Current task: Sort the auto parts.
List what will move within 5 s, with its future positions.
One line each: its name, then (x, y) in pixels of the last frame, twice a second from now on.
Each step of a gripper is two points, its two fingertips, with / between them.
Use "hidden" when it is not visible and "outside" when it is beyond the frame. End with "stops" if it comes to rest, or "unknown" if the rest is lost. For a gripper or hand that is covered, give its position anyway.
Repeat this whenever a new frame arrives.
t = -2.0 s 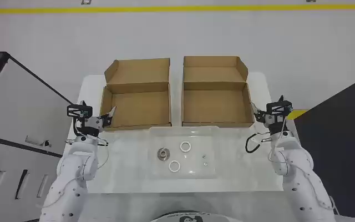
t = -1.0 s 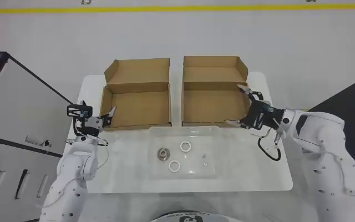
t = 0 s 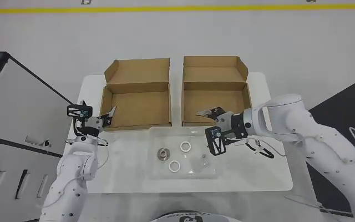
robot's right gripper: (210, 150)/(198, 110) (214, 159)/(193, 124) (215, 164)/(192, 132) (214, 169)/(191, 137) (212, 167)/(192, 137) (214, 167)/(194, 138) (215, 168)/(196, 139) (208, 161)/(199, 146) stops

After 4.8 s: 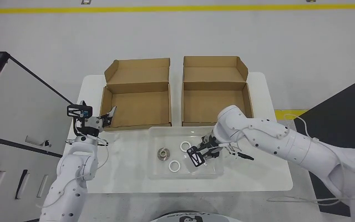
small silver bolt: hidden hidden hidden (199, 145) (199, 132) (212, 132) (218, 134) (218, 134) (219, 134) (230, 136) (248, 138)
robot's right gripper: (208, 160)/(199, 147) (205, 155)/(203, 153) (203, 150)/(203, 149) (202, 144)/(201, 143) (198, 129)/(198, 129) (212, 130)/(212, 130) (220, 132)/(220, 131) (221, 132)/(221, 132) (221, 132)/(221, 132) (236, 131)/(236, 130) (248, 133)/(247, 132)

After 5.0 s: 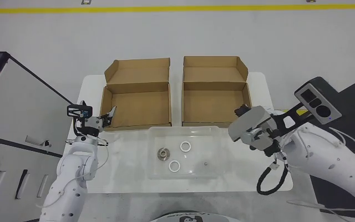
small silver bolt: (248, 138) (248, 138) (247, 138) (295, 140) (253, 135) (251, 134) (295, 139) (229, 139) (273, 133) (282, 132) (282, 132)
robot's right gripper: (248, 133)/(247, 132) (248, 133)/(247, 132) (248, 133)/(247, 132) (281, 135)/(280, 133) (256, 130)/(255, 129) (252, 132)/(251, 131) (289, 136)/(288, 135) (232, 137)/(231, 136) (275, 131)/(274, 130) (278, 132)/(277, 131) (278, 132)/(277, 131)

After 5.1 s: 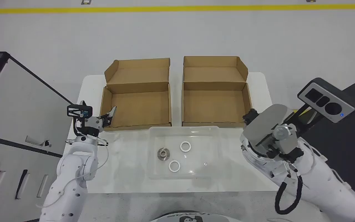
small silver bolt: (282, 132) (282, 132) (263, 120) (271, 90) (276, 93) (268, 97) (241, 100) (224, 114) (224, 113) hidden hidden
robot's right gripper: (278, 132)/(277, 131) (278, 132)/(276, 131) (263, 121)/(262, 120) (273, 93)/(273, 93) (278, 95)/(278, 95) (271, 97)/(271, 97) (245, 100)/(245, 100) (227, 113)/(227, 112) (225, 113)/(225, 112) (224, 114)/(224, 113) (227, 109)/(227, 109)

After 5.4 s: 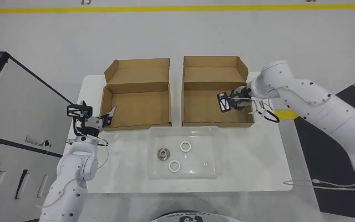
robot's right gripper: (226, 107)/(226, 106) (223, 111)/(223, 111) (226, 107)/(226, 107) (226, 106)/(226, 106) (224, 108)/(224, 107) (224, 109)/(224, 108) (224, 118)/(225, 93) (226, 116)/(226, 87) (229, 128)/(224, 94) (231, 144)/(217, 108) (228, 147)/(209, 112)

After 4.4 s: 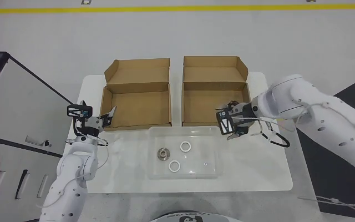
robot's right gripper: (230, 143)/(218, 106) (230, 148)/(211, 112) (218, 156)/(198, 123) (216, 156)/(197, 124) (216, 156)/(197, 124) (217, 161)/(195, 130) (216, 162)/(194, 132) (216, 162)/(194, 132) (216, 167)/(194, 137) (214, 171)/(194, 145) (211, 171)/(197, 152)

